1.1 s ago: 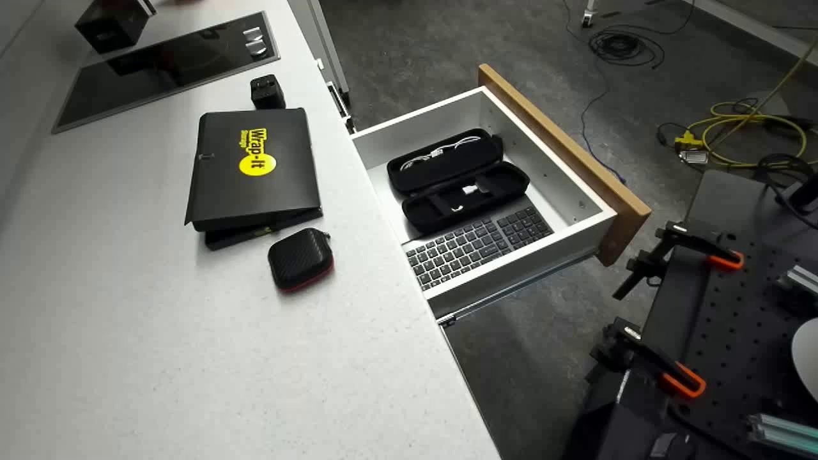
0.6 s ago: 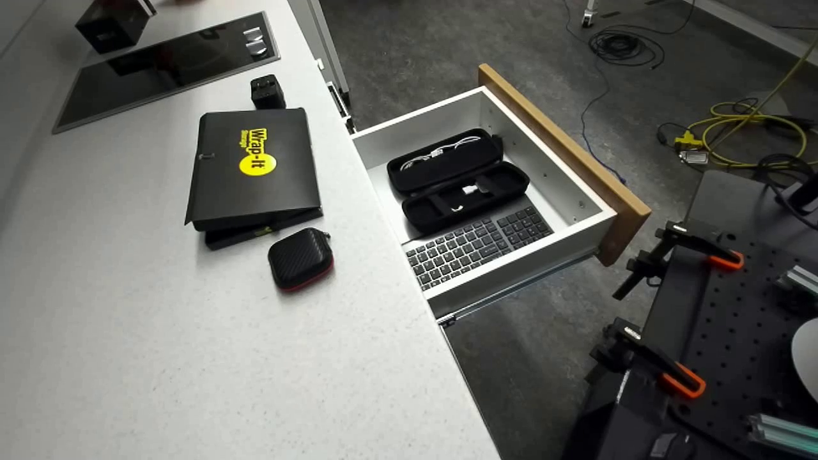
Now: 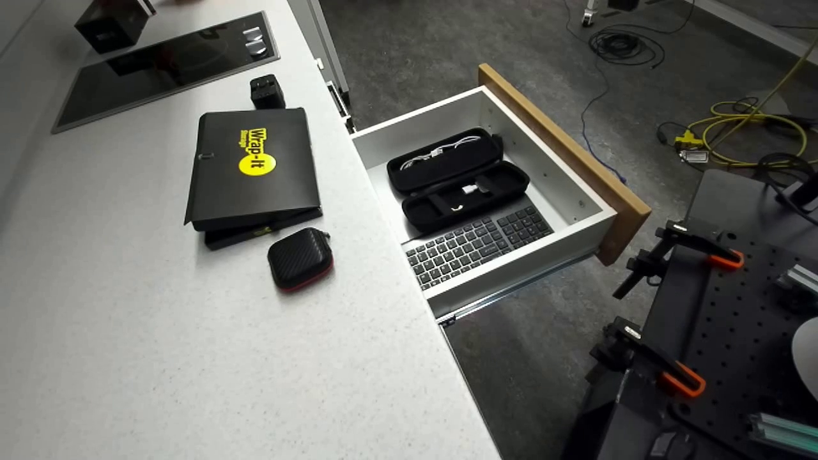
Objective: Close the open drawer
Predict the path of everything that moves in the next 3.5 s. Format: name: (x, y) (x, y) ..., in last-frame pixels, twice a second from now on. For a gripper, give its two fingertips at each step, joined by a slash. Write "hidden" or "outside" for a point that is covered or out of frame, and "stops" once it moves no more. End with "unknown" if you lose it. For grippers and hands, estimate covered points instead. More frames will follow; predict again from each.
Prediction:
white drawer with wooden front: (492, 198) (492, 198) (492, 198) (489, 199) (473, 205) (455, 213) (386, 240) (337, 259)
gray keyboard: (460, 248) (460, 248) (460, 248) (457, 249) (441, 256) (421, 264) hidden hidden
long black case with white cables: (456, 180) (456, 180) (456, 180) (453, 181) (439, 187) (421, 195) (354, 221) hidden
robot gripper: outside (604, 34)/(651, 0) (572, 40)/(624, 12) (553, 74)/(606, 54) (525, 99)/(577, 89) (494, 124)/(545, 123) (434, 158)/(482, 154) (395, 184)/(442, 179)

